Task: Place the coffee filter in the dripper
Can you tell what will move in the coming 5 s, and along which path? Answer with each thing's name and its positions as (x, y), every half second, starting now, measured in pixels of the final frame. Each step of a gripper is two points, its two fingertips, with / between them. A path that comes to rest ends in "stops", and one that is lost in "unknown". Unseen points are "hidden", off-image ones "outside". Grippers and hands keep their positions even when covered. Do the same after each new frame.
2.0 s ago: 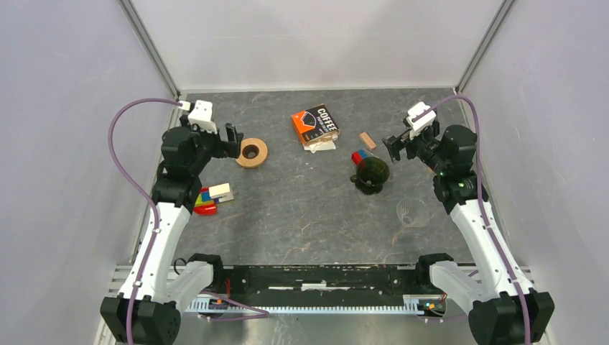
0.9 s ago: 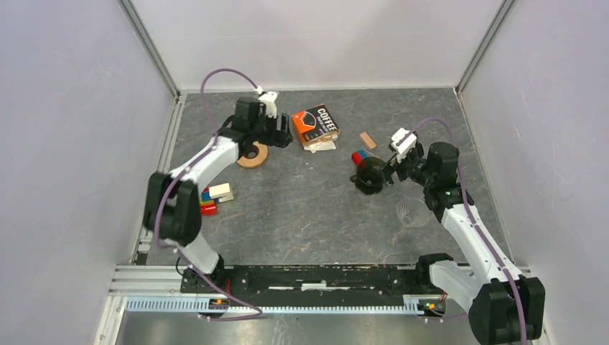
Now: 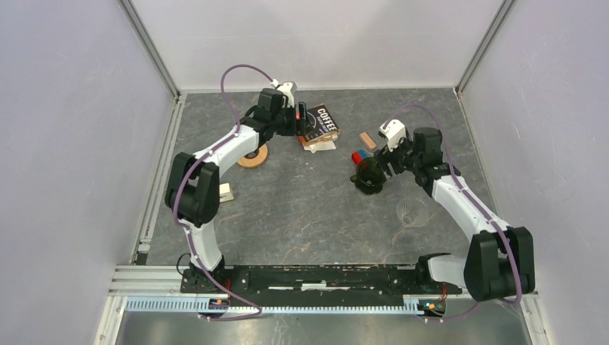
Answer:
dark green cup-shaped dripper: (370, 175) (370, 175) (367, 176) (356, 183) (333, 199) (327, 204) stops
robot's left gripper: (297, 128)/(313, 129) (294, 124)/(311, 126) (294, 123)/(312, 126) (289, 128)/(307, 135) (281, 128)/(300, 137) (272, 127)/(292, 137) (265, 127)/(288, 137) (230, 136)/(251, 140) (229, 149)/(248, 149) (236, 155)/(247, 155) (240, 149)/(249, 149)
robot's right gripper: (377, 164)/(393, 150) (378, 170)/(387, 163) (379, 168)/(383, 165) (367, 170)/(367, 170) (343, 184)/(343, 184) (335, 189)/(335, 189) (336, 189)/(339, 186) (336, 187)/(345, 174) (338, 185)/(347, 172) (339, 185)/(348, 172) (337, 165)/(347, 150)

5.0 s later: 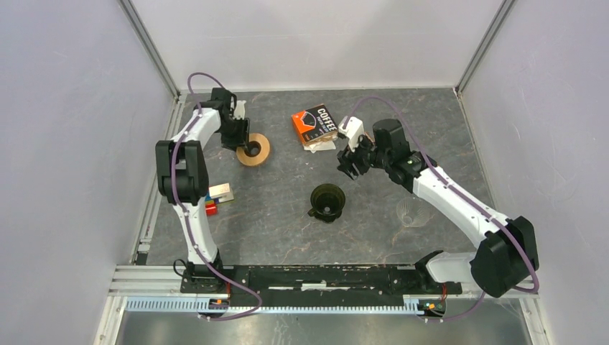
wooden ring holder: (253, 150) (291, 146) (302, 156) (313, 164) (325, 180) (326, 198) (329, 197) (332, 193) (334, 191) stops
robot's left gripper: (239, 150)/(249, 150) (275, 135)/(284, 139) (289, 147)/(298, 153) (297, 151)/(305, 159) (304, 149)/(314, 164) (305, 146)/(315, 163) (306, 146)/(316, 162) (307, 146)/(316, 162) (307, 146)/(317, 163) (311, 153)/(319, 168) (312, 155)/(320, 170)
robot's right gripper: (338, 167)/(347, 152) (311, 158)/(322, 143) (318, 162)/(324, 152) (323, 161)/(324, 160) (337, 179)/(338, 179) (339, 195)/(339, 195) (342, 195)/(342, 195) (343, 194)/(343, 195) (345, 188)/(347, 191) (345, 184)/(349, 187) (348, 183)/(354, 185)

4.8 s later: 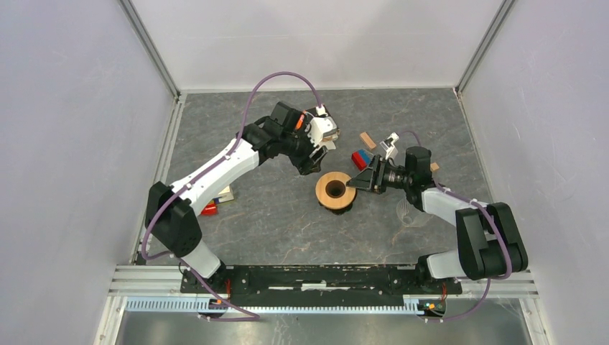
clear glass dripper cone: (413, 212) (413, 212) (413, 212) (413, 212) (413, 212) (413, 212) (413, 212) (412, 200) (387, 175) (354, 176) (345, 181)
robot's left gripper: (311, 154)/(320, 169) (311, 166)/(319, 181) (305, 177)/(311, 192) (309, 173)/(315, 188) (312, 167)/(318, 182) (297, 145)/(308, 161) (295, 140)/(307, 157) (294, 139)/(306, 155) (301, 134)/(312, 151) (296, 140)/(308, 157) (296, 141)/(307, 158)
robot's right gripper: (347, 183)/(352, 186) (349, 180)/(356, 182) (352, 179)/(360, 177) (356, 180)/(366, 177) (362, 176)/(373, 173) (399, 179)/(412, 167) (419, 206)/(428, 197) (419, 206)/(419, 206) (400, 159)/(400, 159) (356, 168)/(356, 168) (350, 173)/(350, 173)

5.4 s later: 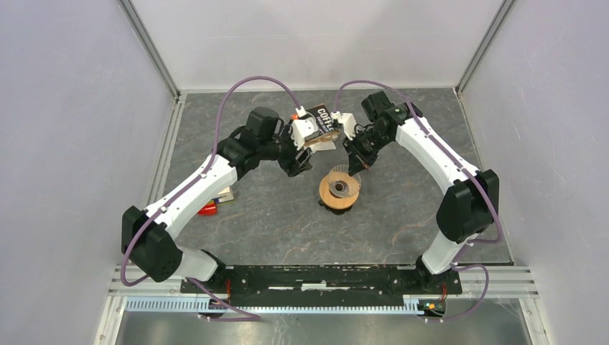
robot's left gripper: (303, 150)/(312, 166) (315, 163)/(320, 179) (322, 169)/(327, 174) (326, 177)/(328, 179) stops

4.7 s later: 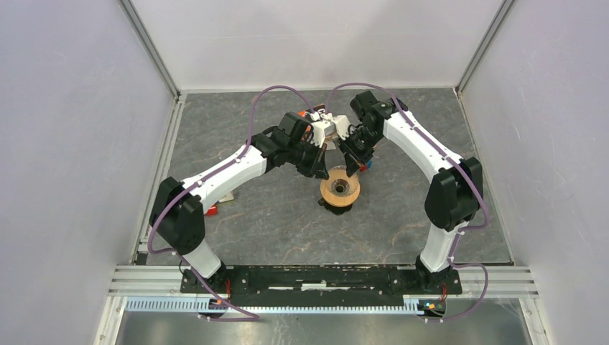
robot's left gripper: (328, 179)/(328, 179) (328, 178)/(328, 178) (329, 178)/(329, 178) (329, 178)/(329, 178) (329, 178)/(330, 179) (326, 177)/(331, 181) (321, 171)/(333, 179) (320, 167)/(331, 176) (319, 169)/(330, 178) (325, 167)/(334, 175) (331, 170)/(337, 175)
robot's right gripper: (347, 175)/(347, 175) (347, 175)/(347, 175) (347, 175)/(347, 175) (348, 174)/(348, 174) (346, 175)/(347, 174) (346, 176)/(350, 171) (344, 173)/(350, 165) (342, 169)/(346, 164) (337, 172)/(341, 166) (342, 166)/(349, 156) (350, 172)/(357, 163)

